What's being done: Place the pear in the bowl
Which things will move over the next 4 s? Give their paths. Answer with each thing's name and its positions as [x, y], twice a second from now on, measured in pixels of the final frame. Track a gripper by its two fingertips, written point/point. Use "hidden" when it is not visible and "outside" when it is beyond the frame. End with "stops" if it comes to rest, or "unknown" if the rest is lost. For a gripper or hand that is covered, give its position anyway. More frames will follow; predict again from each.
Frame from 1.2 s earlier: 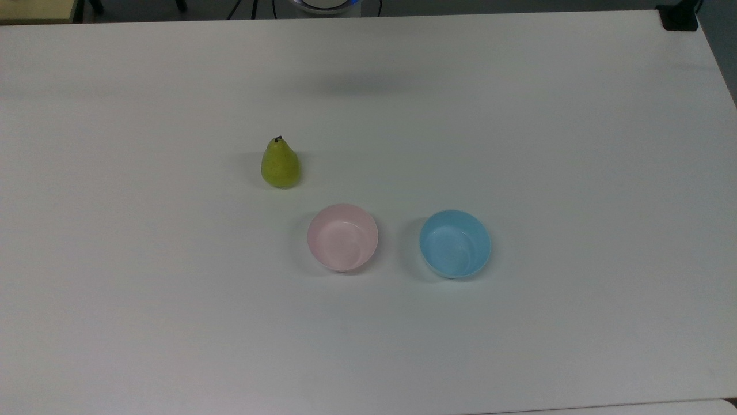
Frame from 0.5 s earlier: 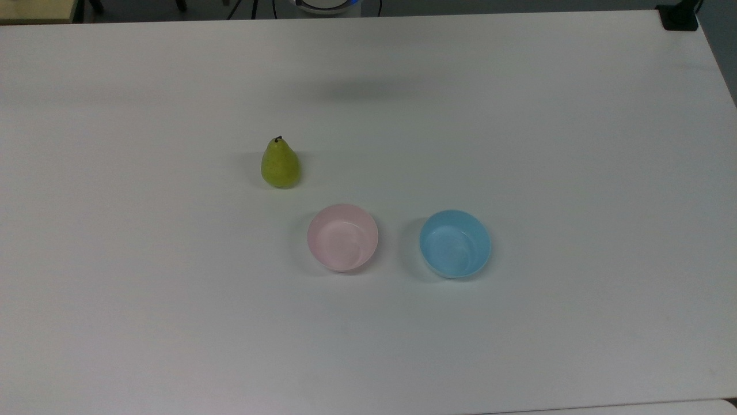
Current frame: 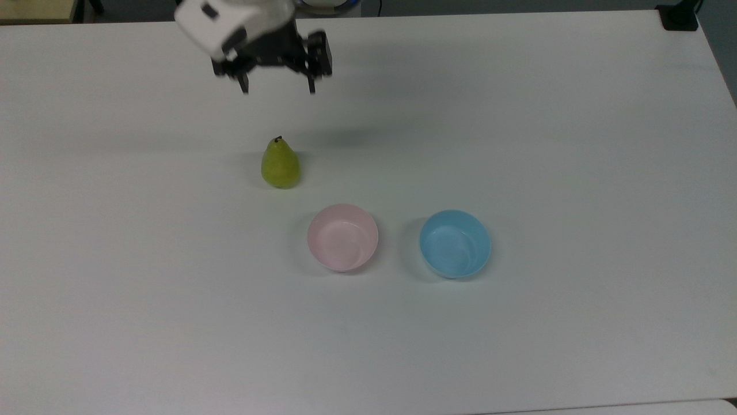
green pear: [281, 165] [281, 165] [282, 164] [282, 160] [296, 163] [322, 199] [344, 233] [348, 244] [348, 244]
gripper: [251, 88]/[310, 89] [259, 160]/[311, 159] [266, 173]/[311, 169] [268, 171]/[302, 167] [279, 172]/[316, 169] [317, 216]/[355, 220] [323, 233]/[366, 238] [301, 186]/[357, 193] [264, 72]/[323, 75]

